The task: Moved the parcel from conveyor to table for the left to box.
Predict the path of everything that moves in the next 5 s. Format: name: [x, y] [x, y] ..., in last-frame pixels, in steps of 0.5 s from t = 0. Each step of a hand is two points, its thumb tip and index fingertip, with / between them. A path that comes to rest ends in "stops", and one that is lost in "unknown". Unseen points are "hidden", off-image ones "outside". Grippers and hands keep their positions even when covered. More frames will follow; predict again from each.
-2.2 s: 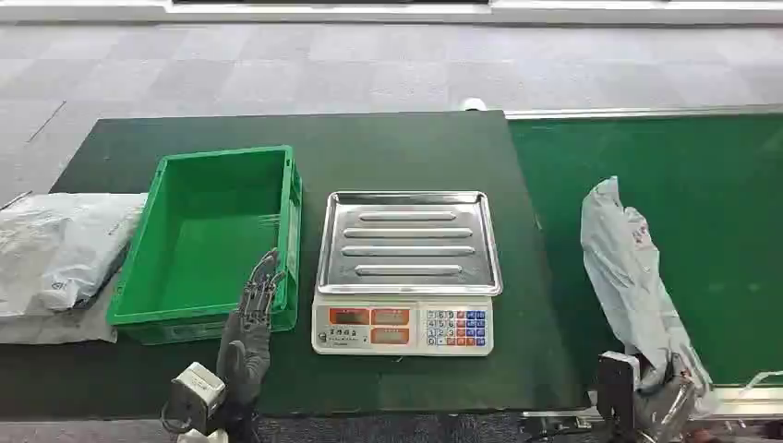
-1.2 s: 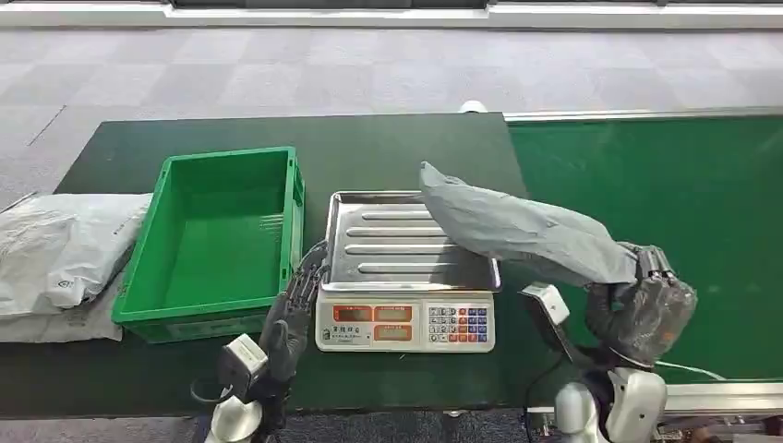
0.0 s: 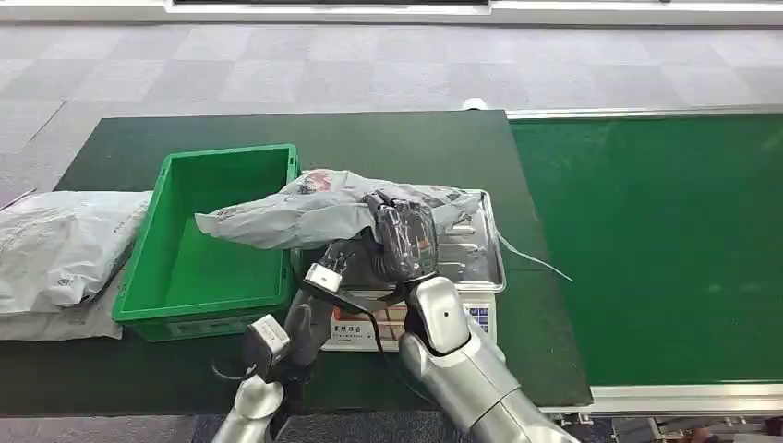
large grey mailer with loose strip: [343, 212] [345, 212] [410, 219] [443, 227] [442, 231] [442, 231] [442, 230] [442, 230] [439, 227] [435, 224] [431, 221]
small grey mailer with red print: hidden hidden hidden hidden hidden [779, 237] [775, 247] [772, 253] [770, 259] [767, 264] [764, 269]
left robot hand: [303, 306]/[344, 236] [263, 317]/[302, 224] [206, 333]/[237, 226] [197, 322]/[225, 218] [214, 313]/[235, 215] [258, 301]/[252, 215] [359, 229]/[370, 163] [447, 215]/[474, 165] [458, 233]/[488, 192] [449, 256]/[481, 220] [440, 278]/[474, 249]
right robot hand: [366, 226]/[373, 196] [363, 259]/[366, 237] [429, 288]/[438, 268] [468, 313]/[496, 272] [488, 342]/[567, 252] [571, 398]/[651, 244] [548, 428]/[656, 264] [563, 393]/[707, 252] [570, 379]/[714, 246] [573, 372]/[707, 244] [576, 365]/[700, 242]

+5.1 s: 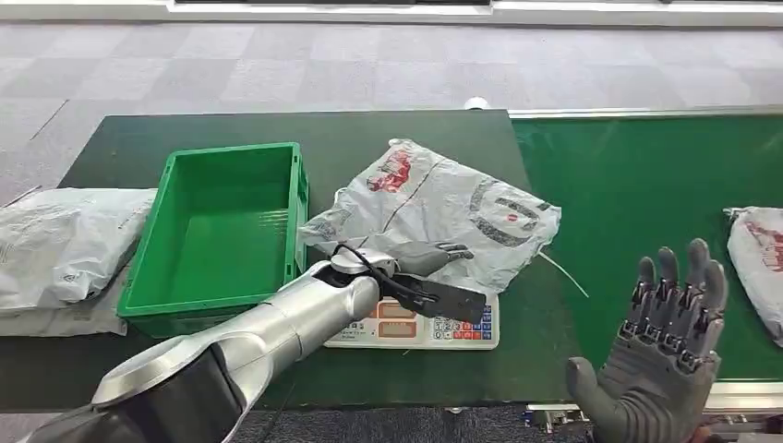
large grey mailer with loose strip: [431, 220] [423, 221] [379, 191] [313, 135] [249, 149] [186, 163] [175, 178] [220, 213] [220, 220] stops
small grey mailer with red print: [763, 270] [761, 275] [759, 277] [753, 278] [746, 279] [739, 280] [731, 280] [723, 280] [716, 282] [707, 283] [699, 283]
left robot hand: [438, 283]/[472, 255] [438, 269]/[455, 253] [425, 196]/[439, 170] [386, 133]/[396, 104] [319, 135]/[322, 106] [253, 137]/[247, 108] [234, 152]/[226, 121] [261, 210]/[239, 153] [188, 279]/[211, 190] [167, 304]/[196, 202] [158, 323]/[182, 212]
right robot hand: [576, 363]/[699, 241] [570, 372]/[690, 258] [554, 388]/[655, 261] [538, 383]/[636, 253] [540, 399]/[643, 281] [543, 415]/[650, 308] [537, 418]/[640, 310] [535, 423]/[635, 312] [558, 407]/[644, 286] [582, 371]/[685, 291] [613, 344]/[711, 291]

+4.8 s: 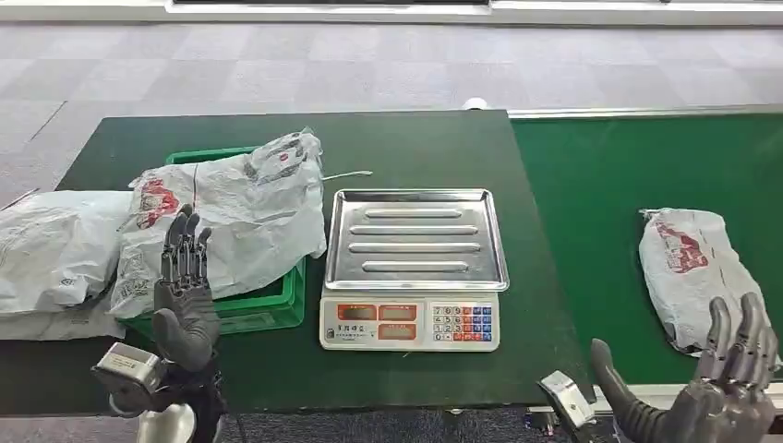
small grey mailer with red print: [701, 283] [695, 287] [686, 288] [676, 286] [666, 284] [654, 284] [645, 284] [632, 282] [625, 279] [619, 277] [618, 273]
left robot hand: [161, 314]/[187, 207] [164, 325]/[183, 214] [172, 326]/[186, 218] [178, 326]/[189, 222] [184, 327]/[193, 225] [191, 325]/[198, 227] [197, 323]/[203, 229] [199, 329]/[203, 236] stops
right robot hand: [598, 344]/[718, 300] [621, 317]/[690, 257] [631, 292]/[681, 228] [640, 275]/[684, 210] [651, 260]/[688, 194] [665, 281]/[700, 227] [661, 316]/[693, 284] [644, 330]/[674, 302] [623, 329]/[649, 306] [604, 327]/[625, 309] [605, 320]/[624, 304]

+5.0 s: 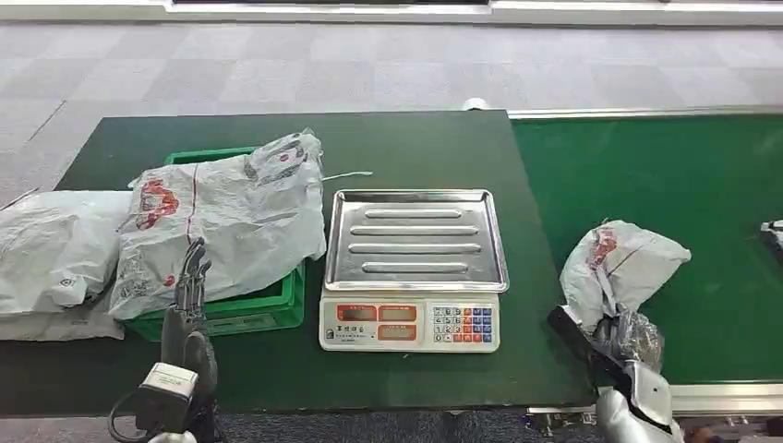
small grey mailer with red print: [618, 279] [624, 217] [623, 196] [569, 179] [472, 179] [442, 199] [439, 212] [475, 226] [489, 228] [469, 225] [377, 220]
white mailer with black and red print: [774, 236] [772, 240] [770, 244] [767, 249] [765, 256] [762, 261] [760, 267] [757, 272] [755, 278] [750, 281] [748, 285]
left robot hand: [197, 335]/[201, 239] [206, 336]/[213, 240] [211, 331]/[219, 238] [238, 311]/[250, 222] [290, 270]/[306, 191] [295, 269]/[312, 191] [297, 259]/[316, 181] [313, 251]/[333, 176] [316, 253]/[335, 179] [328, 257]/[351, 181] [323, 259]/[346, 185]
right robot hand: [603, 323]/[621, 307] [625, 291]/[653, 274] [623, 288]/[656, 270] [576, 283]/[607, 262] [497, 268]/[524, 246] [480, 278]/[503, 256] [481, 268]/[499, 248] [504, 275]/[527, 256] [522, 281]/[544, 261] [499, 272]/[515, 253] [417, 252]/[431, 233]

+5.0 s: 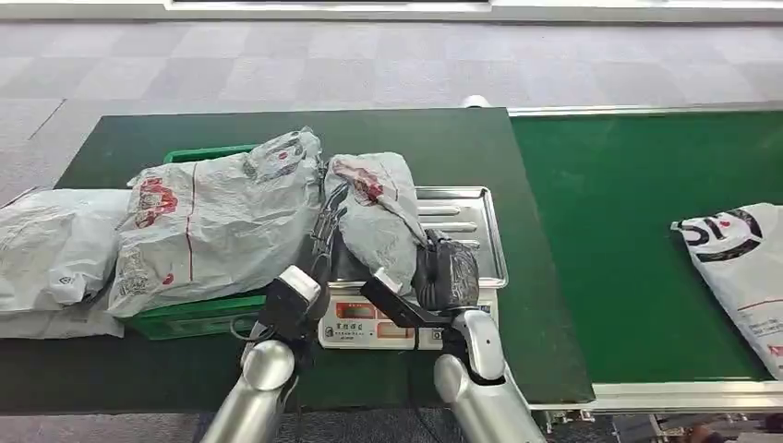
white mailer with black and red print: [748, 285] [744, 288] [739, 289] [733, 289] [727, 290] [720, 290] [711, 289] [703, 289] [695, 289] [689, 288] [683, 288]
left robot hand: [323, 259]/[346, 185] [321, 259]/[344, 184] [318, 265]/[339, 189] [313, 265]/[325, 184] [306, 261]/[299, 175] [316, 259]/[299, 175] [350, 265]/[349, 201] [384, 271]/[400, 226] [391, 270]/[407, 240] [392, 265]/[400, 240] [397, 256]/[394, 228]
right robot hand: [417, 252]/[431, 233] [407, 255]/[417, 235] [395, 277]/[429, 220] [407, 287]/[451, 217] [447, 304]/[494, 225] [459, 316]/[526, 232] [499, 335]/[606, 253] [538, 355]/[686, 274] [551, 357]/[705, 279] [553, 357]/[705, 281] [550, 359]/[700, 283]

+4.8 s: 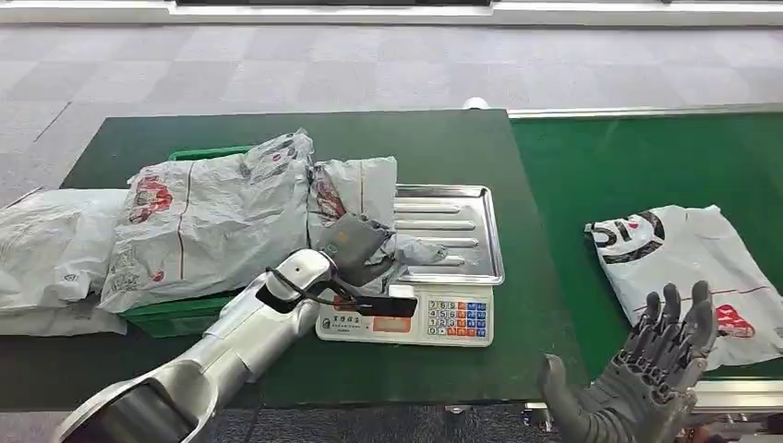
small grey mailer with red print: [365, 223] [362, 213] [318, 169] [274, 125] [223, 135] [223, 173] [223, 184] [219, 210] [214, 257] [213, 277] [212, 279]
white mailer with black and red print: [685, 288] [679, 288] [672, 288] [664, 288] [657, 289] [648, 289] [645, 290] [644, 292] stops
left robot hand: [394, 259]/[393, 231] [403, 251]/[395, 223] [369, 213]/[360, 183] [335, 175]/[325, 143] [285, 170]/[272, 142] [274, 195]/[259, 143] [274, 221]/[262, 174] [273, 252]/[269, 200] [272, 277]/[281, 213] [272, 284]/[281, 218] [272, 289]/[281, 224]
right robot hand: [552, 359]/[701, 283] [548, 359]/[697, 283] [538, 355]/[679, 278] [527, 351]/[661, 273] [524, 345]/[653, 270] [519, 348]/[651, 273] [513, 348]/[640, 278] [527, 341]/[622, 277] [576, 326]/[626, 266] [596, 320]/[635, 259] [609, 329]/[639, 276]

